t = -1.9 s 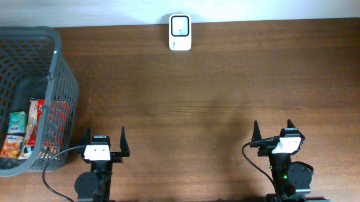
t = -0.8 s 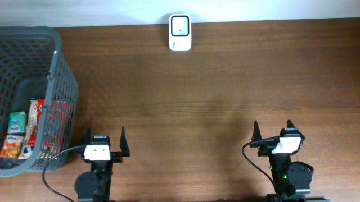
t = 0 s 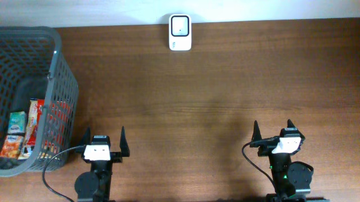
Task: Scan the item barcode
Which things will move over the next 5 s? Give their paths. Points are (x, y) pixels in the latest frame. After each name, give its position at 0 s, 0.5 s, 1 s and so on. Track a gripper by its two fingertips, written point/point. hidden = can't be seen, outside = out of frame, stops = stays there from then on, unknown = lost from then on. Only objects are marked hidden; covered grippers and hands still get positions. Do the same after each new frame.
robot's left gripper: (90, 128)/(121, 127) (90, 128)/(121, 127) (117, 121)/(147, 139) (99, 127)/(137, 147) (85, 120)/(128, 139) (51, 79)/(96, 77) outside outside (4, 127)/(29, 106) (24, 129)/(48, 113) (41, 128)/(49, 123)

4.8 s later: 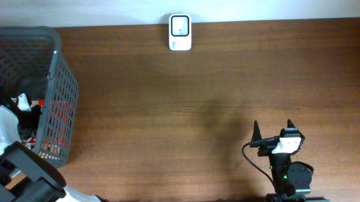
red snack bag: (48, 122) (52, 113) (57, 93) (63, 64) (121, 60) (170, 81) (184, 94) stops
robot's left gripper: (38, 130)/(50, 122) (47, 125)/(47, 125) (18, 85)/(18, 85) (3, 62)/(3, 62) (119, 62)/(119, 62) (164, 80)/(164, 80) (179, 90)/(179, 90) (178, 87)/(186, 87) (114, 63)/(138, 56) outside outside/(8, 110)

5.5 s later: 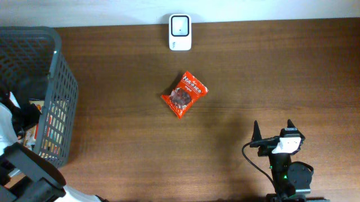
pale yellow snack bag: (43, 129) (43, 129) (39, 123) (29, 97) (53, 62) (144, 76) (202, 91) (208, 100) stops
robot's left gripper: (17, 135)/(39, 121) (25, 132)/(43, 121) (42, 125)/(42, 125) (10, 87)/(10, 87) (70, 53)/(70, 53) (168, 73)/(168, 73) (201, 86)/(201, 86) (195, 84)/(211, 84) (126, 53)/(155, 50) outside/(17, 76) outside

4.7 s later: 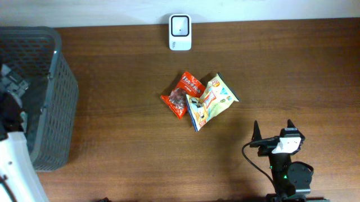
robot's left gripper: outside/(3, 82) outside outside outside/(10, 103) outside/(24, 108) outside/(25, 101) outside/(29, 104) (6, 114)/(35, 104) (20, 121)/(40, 116) (12, 125)/(35, 119) (17, 127)/(17, 127)

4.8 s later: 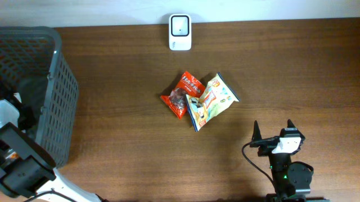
teal tissue pack: hidden hidden hidden (113, 65) (171, 80) (182, 95) hidden hidden hidden (137, 104) (137, 104)
robot's left gripper: (14, 129)/(21, 126) (18, 113)/(19, 113) (19, 61)/(20, 61) (115, 73)/(115, 73) (173, 85)/(173, 85) (176, 97)/(176, 97) (159, 97)/(161, 97) (149, 87)/(163, 87) (23, 69)/(41, 58) outside (7, 131)/(22, 124)

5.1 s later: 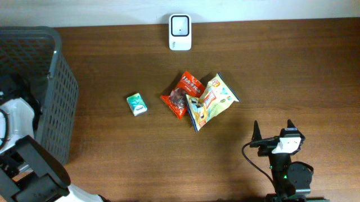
orange tissue pack: hidden hidden hidden hidden (82, 76) (113, 89) (154, 107) stops
robot's left gripper: (12, 135)/(26, 128) (8, 147)/(24, 139) (16, 142)/(20, 140) (15, 119)/(15, 119) (37, 74)/(37, 74) (139, 84)/(139, 84) (158, 103)/(158, 103) (149, 94)/(172, 99) (128, 78)/(163, 85) (84, 130)/(125, 140) (66, 149)/(109, 160)

